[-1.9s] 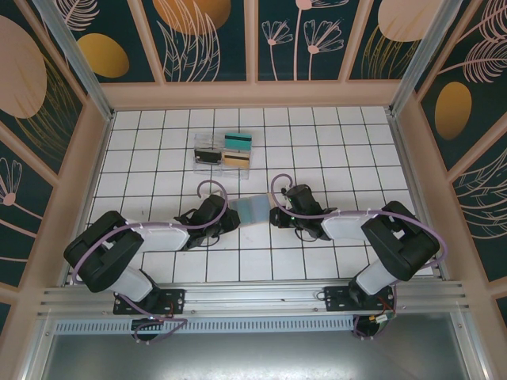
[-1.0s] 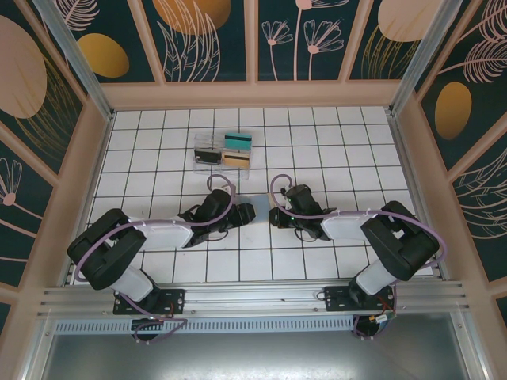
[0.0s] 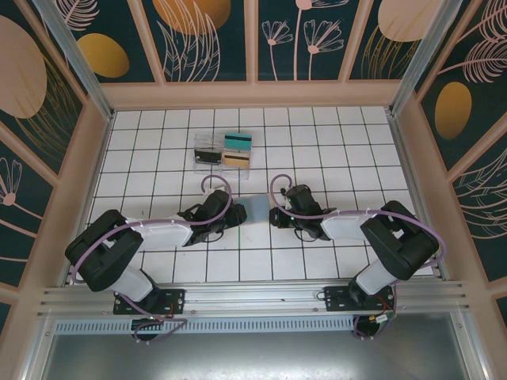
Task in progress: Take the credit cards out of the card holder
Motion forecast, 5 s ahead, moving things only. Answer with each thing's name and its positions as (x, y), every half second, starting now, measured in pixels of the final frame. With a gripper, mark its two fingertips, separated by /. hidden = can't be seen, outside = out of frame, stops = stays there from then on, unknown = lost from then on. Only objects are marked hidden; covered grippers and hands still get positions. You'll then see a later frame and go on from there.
robot's left gripper: (233, 215)/(243, 212) (237, 214)/(248, 211) (238, 213)/(250, 209) (230, 215)/(242, 211) (231, 216)/(242, 213) (231, 214)/(242, 211) (233, 217)/(244, 214) (239, 216)/(249, 213) (238, 215)/(259, 209) (237, 214)/(251, 211) (232, 213)/(234, 212)
robot's right gripper: (271, 215)/(277, 215) (271, 215)/(277, 215) (271, 215)/(277, 215) (271, 215)/(277, 215) (271, 215)/(276, 215) (270, 215)/(276, 215) (270, 215)/(276, 215) (270, 215)/(276, 215) (270, 215)/(276, 215) (271, 213)/(277, 213) (258, 202)/(261, 202)

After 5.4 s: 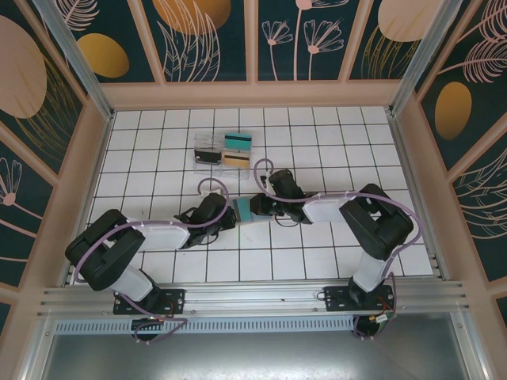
teal credit card: (242, 210) (242, 210) (243, 210) (244, 210) (246, 209) (243, 210) (252, 208) (265, 203) (262, 179) (243, 146) hidden
robot's left gripper: (231, 215)/(233, 215) (232, 215)/(233, 215) (231, 215)/(233, 215) (232, 215)/(232, 215) (232, 216)/(232, 216) (232, 216)/(232, 216) (232, 216)/(232, 216) (231, 216)/(231, 216) (213, 201)/(234, 195) (188, 210)/(207, 202) (178, 214)/(196, 206)
robot's right gripper: (250, 205)/(252, 205) (248, 206)/(251, 206) (247, 206)/(248, 206) (252, 206)/(252, 206) (250, 206)/(253, 206) (249, 207)/(249, 207) (258, 204)/(258, 204) (272, 202)/(273, 202) (268, 177)/(268, 177) (244, 142)/(245, 142) (236, 140)/(236, 140)

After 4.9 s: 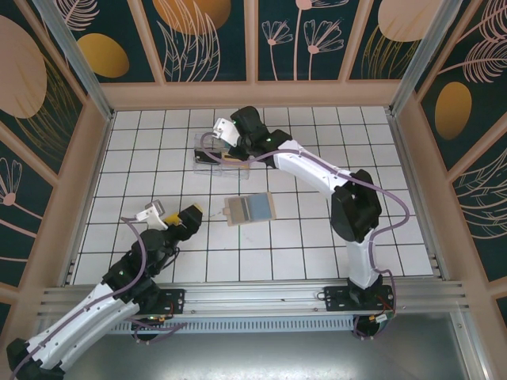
robot's left gripper: (179, 214)/(197, 205) (177, 216)/(196, 208) (177, 216)/(195, 208) (176, 217)/(195, 208) (176, 217)/(195, 208) (176, 217)/(195, 208) (176, 217)/(195, 208) (176, 217)/(195, 208) (177, 217)/(196, 208) (191, 221)/(209, 214) (219, 217)/(229, 214)
robot's right gripper: (234, 140)/(235, 140) (237, 140)/(237, 139) (236, 139)/(236, 139) (237, 140)/(237, 140) (235, 139)/(235, 138) (236, 140)/(236, 140) (237, 144)/(240, 135) (242, 137)/(247, 127) (241, 138)/(248, 128) (252, 164)/(263, 157) (267, 206)/(274, 205)

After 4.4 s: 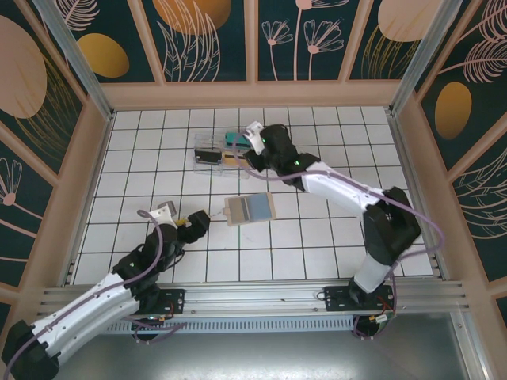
robot's left gripper: (186, 220)/(205, 212) (214, 218)/(225, 214) (230, 217)/(238, 214) (231, 216)/(238, 213) (230, 218)/(237, 215) (234, 216)/(246, 212) (234, 215)/(251, 210) (245, 207)/(260, 203) (253, 207)/(268, 204) (232, 208)/(233, 207) (231, 213)/(231, 213)
robot's right gripper: (248, 152)/(259, 144) (266, 203)/(274, 202) (267, 209)/(274, 209) (266, 209)/(273, 209) (266, 209)/(272, 209) (266, 210)/(272, 209) (265, 210)/(272, 210) (266, 209)/(272, 209) (277, 201)/(284, 202) (257, 203)/(261, 203) (249, 203)/(253, 203)

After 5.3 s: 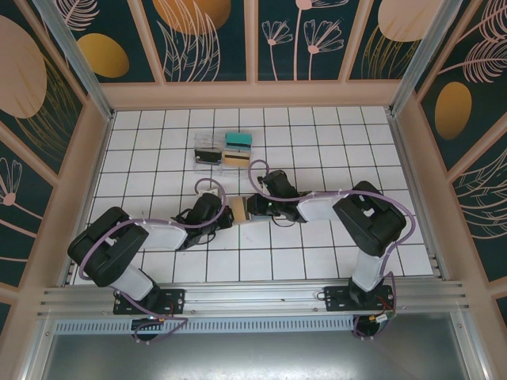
beige card holder: (249, 209) (249, 209) (249, 209) (250, 209) (250, 209) (258, 208) (266, 207) stops
gold credit card: (239, 210) (241, 209) (243, 209) (245, 209) (245, 209) (254, 207) (263, 206) (265, 206) (266, 206) (268, 206) (275, 204)
robot's left gripper: (231, 214)/(231, 213) (231, 214)/(231, 214) (231, 214)/(231, 214) (231, 214)/(231, 214) (232, 214)/(232, 214) (232, 214)/(232, 214) (232, 215)/(232, 215) (246, 206)/(246, 206) (251, 213)/(251, 213) stops
robot's right gripper: (248, 206)/(252, 206) (246, 206)/(249, 207) (249, 206)/(249, 206) (254, 206)/(255, 206) (251, 206)/(253, 206) (259, 203)/(259, 203) (272, 204)/(272, 204) (271, 205)/(272, 205) (271, 205)/(271, 205) (277, 204)/(277, 204) (284, 201)/(284, 201)

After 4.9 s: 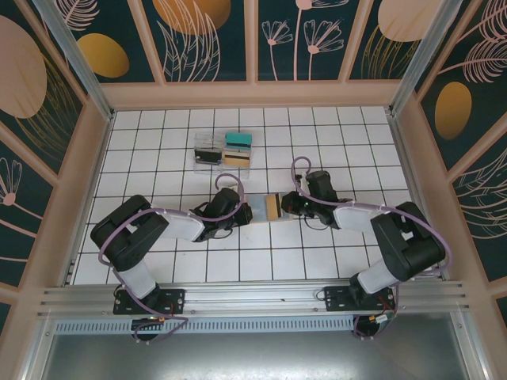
gold credit card: (273, 206) (282, 199) (251, 173) (229, 161) hidden hidden hidden hidden (235, 158) stops
robot's left gripper: (250, 212)/(250, 212) (242, 204)/(249, 203) (196, 198)/(217, 191) (172, 208)/(190, 200) (169, 214)/(189, 205) stops
robot's right gripper: (282, 203)/(282, 203) (288, 195)/(288, 195) (256, 172)/(256, 171) (235, 158)/(235, 158) (231, 156)/(231, 156) (235, 159)/(235, 159) (234, 158)/(234, 158) (233, 157)/(233, 156) (233, 154)/(233, 154) (236, 155)/(236, 155) (238, 159)/(240, 152)

